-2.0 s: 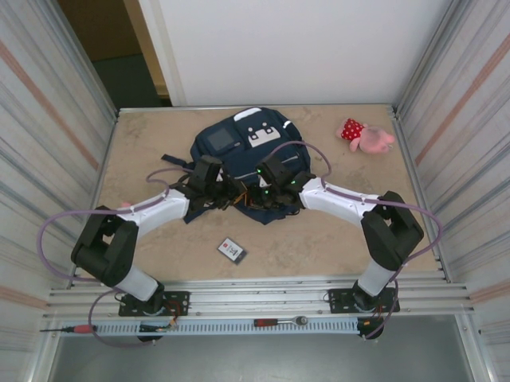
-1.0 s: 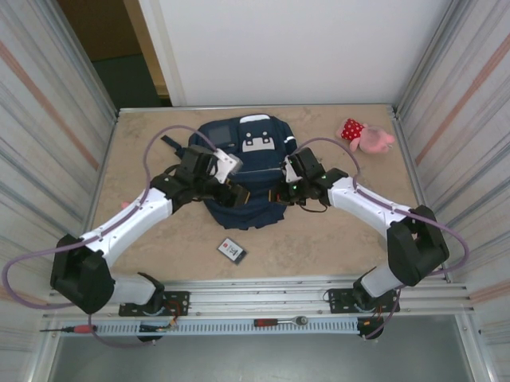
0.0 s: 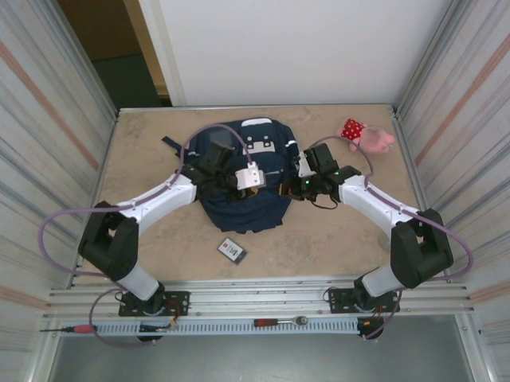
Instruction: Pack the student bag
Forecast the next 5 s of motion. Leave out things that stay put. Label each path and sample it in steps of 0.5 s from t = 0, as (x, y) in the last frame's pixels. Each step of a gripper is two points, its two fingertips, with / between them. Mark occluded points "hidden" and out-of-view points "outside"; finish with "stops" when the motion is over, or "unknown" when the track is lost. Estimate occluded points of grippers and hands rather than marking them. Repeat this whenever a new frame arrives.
navy blue backpack: (241, 174) (241, 182) (241, 190) stops
small card box with white label: (232, 251) (230, 255) (228, 259) (226, 263) stops
robot's left gripper: (257, 188)/(257, 189) (252, 196)/(252, 197) (245, 209)/(245, 210) (235, 188)/(236, 210) (225, 192)/(225, 215) (226, 201)/(226, 211) (225, 199)/(226, 200) stops
robot's right gripper: (281, 191)/(281, 191) (290, 179)/(290, 179) (306, 159)/(306, 159) (292, 174)/(303, 174) (284, 202)/(291, 190) (284, 209)/(288, 195) (280, 207)/(284, 194) (275, 200)/(277, 189) (276, 201)/(277, 195) (280, 198)/(282, 187) (276, 194)/(276, 191)

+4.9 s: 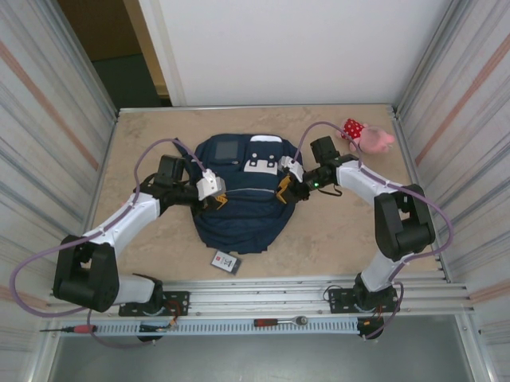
robot's left gripper: (227, 199)/(227, 200) (227, 199)/(227, 200) (227, 198)/(228, 199) (231, 192)/(233, 204) (254, 186)/(257, 211) (252, 183)/(258, 209) (253, 196)/(254, 198) (246, 198)/(247, 199) stops
robot's right gripper: (275, 195)/(276, 190) (275, 191)/(275, 191) (277, 192)/(281, 184) (271, 191)/(273, 185) (270, 192)/(272, 186) (270, 192)/(272, 186) (278, 187)/(282, 178) (267, 191)/(270, 179) (262, 195)/(263, 185) (265, 201)/(266, 195) (262, 196)/(262, 194)

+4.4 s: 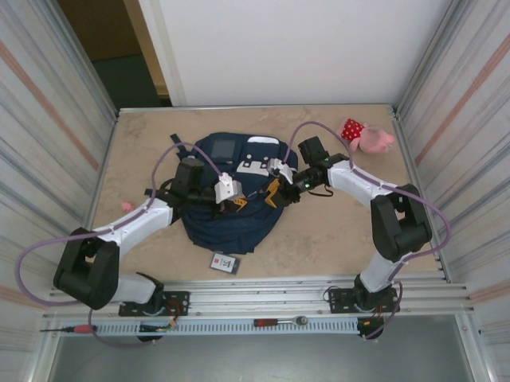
navy blue backpack: (237, 190) (239, 189) (240, 187) (242, 185) (244, 185) (246, 184) (248, 184) stops
robot's left gripper: (247, 201)/(247, 203) (247, 200)/(247, 202) (255, 192)/(256, 193) (257, 177)/(266, 189) (209, 199)/(224, 192) (216, 198)/(220, 195) (217, 196)/(218, 195) (220, 196)/(221, 195) (219, 192)/(220, 190) (220, 186)/(221, 185) (221, 187)/(222, 185)
robot's right gripper: (265, 200)/(265, 194) (262, 198)/(263, 194) (270, 193)/(270, 193) (278, 193)/(278, 193) (286, 192)/(286, 192) (286, 192)/(286, 192) (284, 196)/(284, 196) (263, 202)/(263, 202) (237, 208)/(239, 208) (260, 189)/(273, 181) (264, 201)/(269, 184)

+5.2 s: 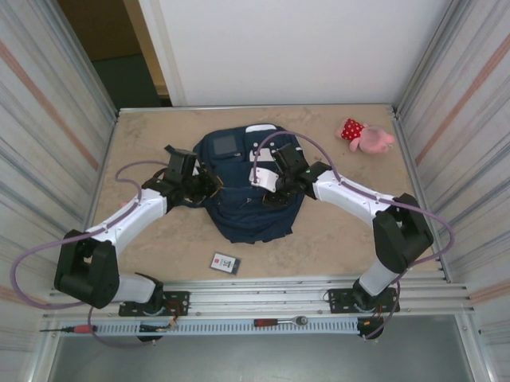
robot's left gripper: (221, 187)/(222, 185) (218, 180)/(229, 174) (230, 192)/(244, 193) (240, 192)/(248, 193) (248, 190)/(254, 190) (229, 188)/(229, 188) (225, 193)/(225, 193) (215, 185)/(217, 184) (209, 169)/(225, 174) (196, 174)/(217, 178) (181, 207)/(203, 197)
robot's right gripper: (263, 197)/(266, 186) (264, 175)/(265, 175) (260, 182)/(260, 181) (261, 182)/(262, 181) (260, 181)/(261, 181) (264, 178)/(264, 178) (254, 187)/(259, 180) (256, 179)/(257, 178) (262, 169)/(263, 168) (259, 173)/(267, 161) (241, 234)/(251, 218)

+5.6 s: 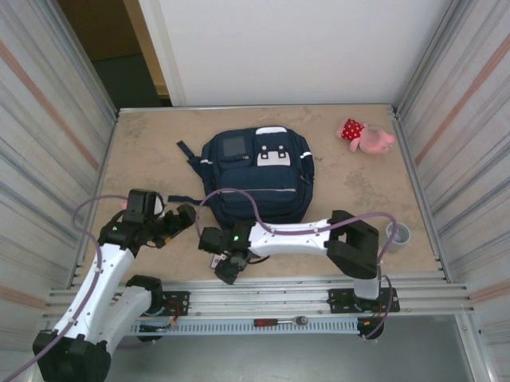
small card box with white label: (225, 263) (225, 263) (224, 259) (234, 237) (277, 215) (302, 211) (301, 215) (291, 211) (281, 201) (271, 191) hidden
robot's left gripper: (176, 233)/(197, 218) (173, 233)/(193, 218) (174, 229)/(194, 215) (186, 217)/(209, 213) (238, 196)/(251, 220) (251, 187)/(259, 206) (261, 190)/(262, 191) (261, 179)/(262, 180) (264, 180)/(265, 180) (265, 177)/(266, 178) (264, 180)/(267, 184)
robot's right gripper: (225, 276)/(237, 259) (218, 275)/(230, 257) (221, 273)/(230, 260) (229, 267)/(239, 254) (279, 218)/(292, 214) (296, 215)/(309, 214) (296, 217)/(309, 217) (281, 209)/(291, 216) (272, 190)/(279, 202) (273, 184)/(280, 199) (283, 190)/(291, 203)

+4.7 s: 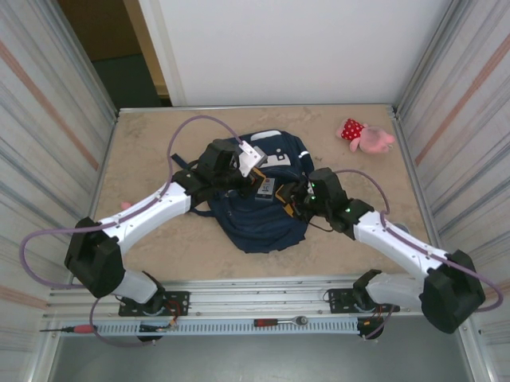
small card box with white label: (266, 188) hidden hidden hidden (269, 198) (270, 198) (272, 198) hidden hidden hidden hidden
robot's left gripper: (265, 177)/(266, 178) (257, 177)/(267, 192) (200, 175)/(214, 179) (200, 183)/(214, 190) (221, 195)/(226, 214) (234, 204)/(234, 216) (236, 212)/(236, 212) (232, 212)/(232, 213) (233, 214)/(233, 214) (233, 214)/(234, 215) (237, 220)/(237, 220)
robot's right gripper: (276, 194)/(282, 203) (290, 185)/(301, 196) (267, 217)/(279, 199) (264, 212)/(265, 204) (271, 197)/(271, 197) (271, 195)/(271, 194) (272, 192)/(272, 191) (275, 201)/(287, 196) (264, 209)/(272, 219) (258, 205)/(263, 214) (259, 206)/(259, 207)

